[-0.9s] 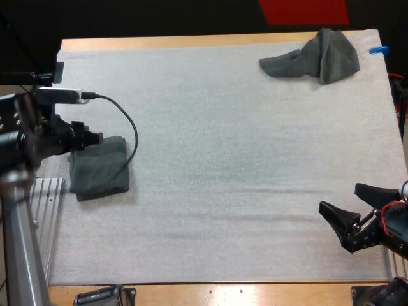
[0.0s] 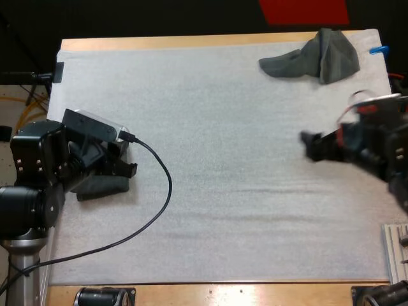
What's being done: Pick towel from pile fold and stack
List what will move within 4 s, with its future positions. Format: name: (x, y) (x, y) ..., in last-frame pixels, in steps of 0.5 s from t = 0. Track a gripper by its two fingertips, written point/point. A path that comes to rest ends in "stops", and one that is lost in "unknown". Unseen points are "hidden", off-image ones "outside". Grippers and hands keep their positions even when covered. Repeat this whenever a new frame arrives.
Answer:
robot's left gripper: (106, 131)/(128, 136) (105, 127)/(127, 132) (79, 162)/(105, 169) (74, 229)/(100, 238) (85, 271)/(109, 278) (90, 242)/(113, 249) (103, 218)/(125, 225) (105, 217)/(126, 223) (109, 218)/(130, 225)
robot's right gripper: (305, 136)/(341, 118) (369, 132)/outside (383, 150)/outside (391, 188)/outside (385, 214)/outside (383, 213)/outside (372, 215)/outside (360, 221)/(405, 210) (361, 221)/(405, 209)

